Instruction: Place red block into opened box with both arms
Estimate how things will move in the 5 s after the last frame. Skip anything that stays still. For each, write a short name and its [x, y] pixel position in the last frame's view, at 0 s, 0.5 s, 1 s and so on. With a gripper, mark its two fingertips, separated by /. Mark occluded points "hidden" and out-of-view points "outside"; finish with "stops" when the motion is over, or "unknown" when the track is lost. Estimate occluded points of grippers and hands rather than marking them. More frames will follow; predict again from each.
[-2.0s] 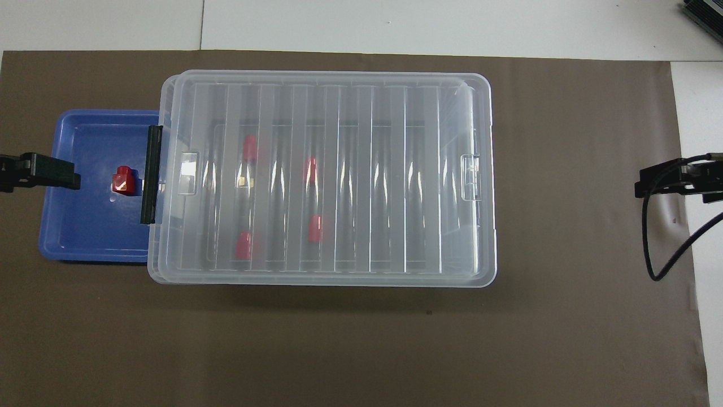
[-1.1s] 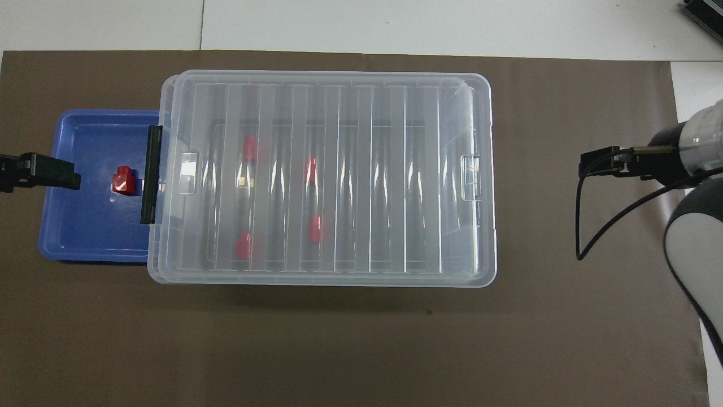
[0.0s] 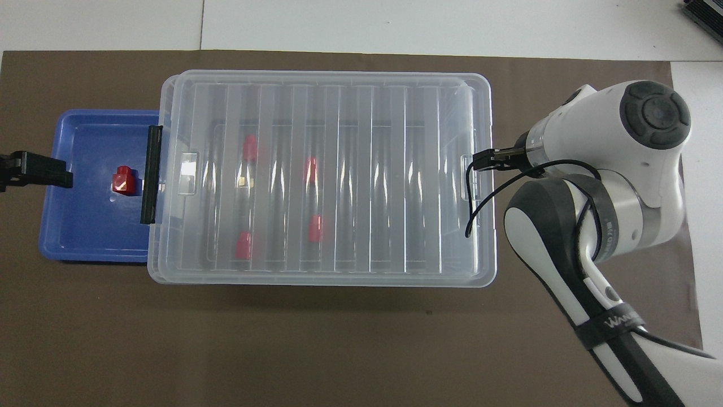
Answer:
clear ribbed plastic lid: [325, 177] [330, 177] [351, 177] [369, 176] [386, 176] [398, 177] [406, 178] [414, 178] [422, 179] [429, 180] [433, 180]
small red block: [123, 181] [123, 181] [123, 181] [123, 181] [123, 181] [123, 181] [123, 181] [123, 181] [115, 179] [77, 172] [131, 161]
robot's left gripper: [65, 179]/[1, 183] [63, 172]/[0, 177] [74, 170]/[15, 176] [72, 171]/[19, 175] [96, 168]/[50, 171] [120, 174]/[78, 178] [136, 178]/[96, 181] [136, 180]/[111, 182] [130, 182]/[116, 183] [88, 169]/[71, 170] [135, 155]/[117, 161]
robot's right gripper: [528, 162]/[482, 164] [531, 162]/[485, 164] [548, 159]/[502, 160] [565, 157]/[518, 158] [582, 158]/[534, 158] [598, 159]/[549, 159] [605, 163]/[555, 164] [620, 164]/[570, 165] [626, 163]/[575, 165] [635, 163]/[583, 167] [644, 165]/[590, 170]

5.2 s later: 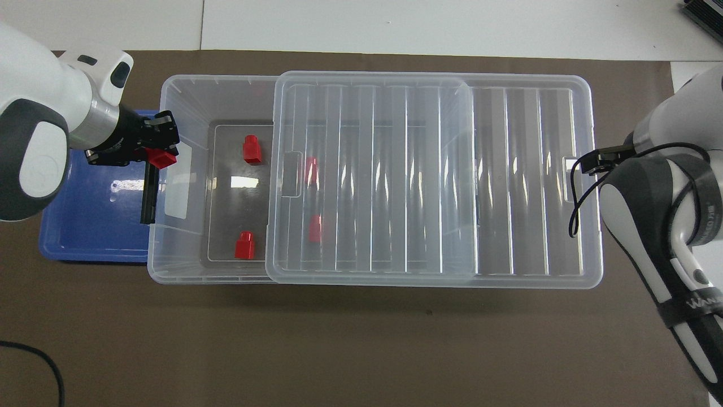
small red block: [160, 156] [201, 151] [221, 167] [234, 178] [244, 186] stops
robot's left gripper: [173, 148]/[155, 156] [210, 144]/[194, 152] [227, 161]/[211, 166] [238, 170]/[223, 174] [251, 185]/[238, 189] [256, 184]/[228, 192] [249, 182]/[209, 194] [233, 183]/[191, 198] [220, 178]/[173, 195] [183, 168]/[129, 183] [77, 183]/[12, 190]
robot's right gripper: [647, 164]/[593, 169] [677, 172]/[616, 173] [709, 195]/[643, 191] [705, 200]/[639, 194] [690, 198]/[628, 191] [688, 198]/[626, 191] [687, 198]/[625, 191] [687, 198]/[625, 191] [687, 198]/[625, 191] [687, 198]/[625, 191] [685, 192]/[624, 185]

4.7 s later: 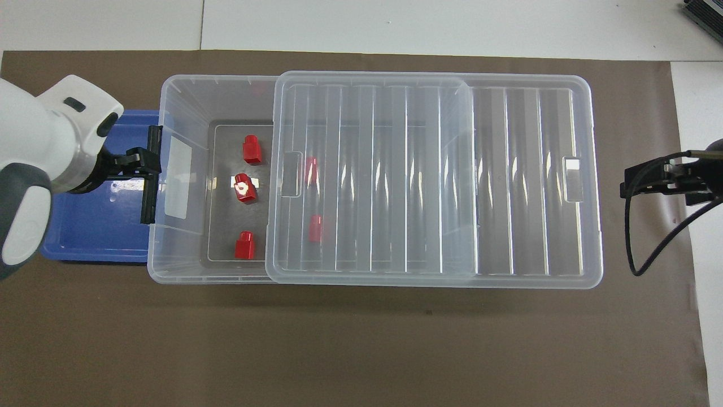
clear ribbed plastic lid: [434, 180] [434, 180] [434, 180] [434, 180] [434, 180] [434, 180] [434, 180] [430, 180] [413, 179] [376, 179] [356, 179]
robot's left gripper: [147, 172]/[88, 184] [73, 184]/[7, 190] [54, 190]/outside [59, 184]/outside [58, 184]/outside [51, 186]/outside stops
robot's right gripper: [686, 198]/[625, 191] [685, 190]/[624, 184] [687, 191]/[626, 184] [688, 191]/[626, 185] [676, 181]/[651, 180] [637, 159]/[637, 159] [615, 152]/[615, 152] [593, 150]/[592, 150] [576, 150]/[576, 150] [541, 152]/[541, 152] [520, 155]/[520, 155]

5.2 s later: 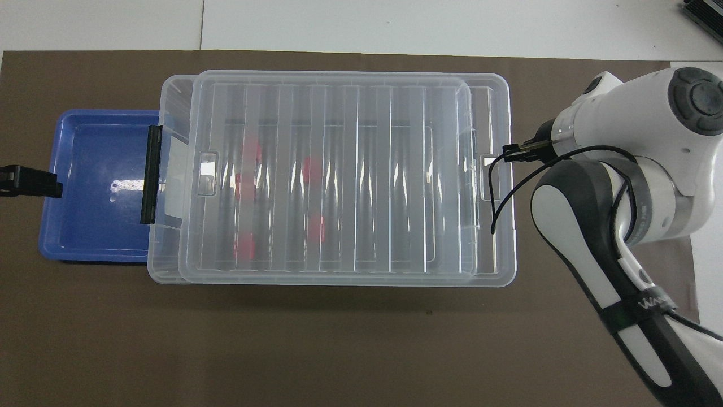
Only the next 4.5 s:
clear ribbed plastic lid: [348, 179] [337, 179] [335, 179] [330, 179] stops
robot's right gripper: [515, 156]/[514, 156] [504, 157]/[503, 157] [503, 158]/[503, 158] [497, 159]/[497, 159] [503, 162]/[496, 163] [606, 161]/[558, 167] [676, 185]/[615, 184] [697, 201]/[633, 196] [686, 203]/[623, 199] [686, 205]/[623, 201]

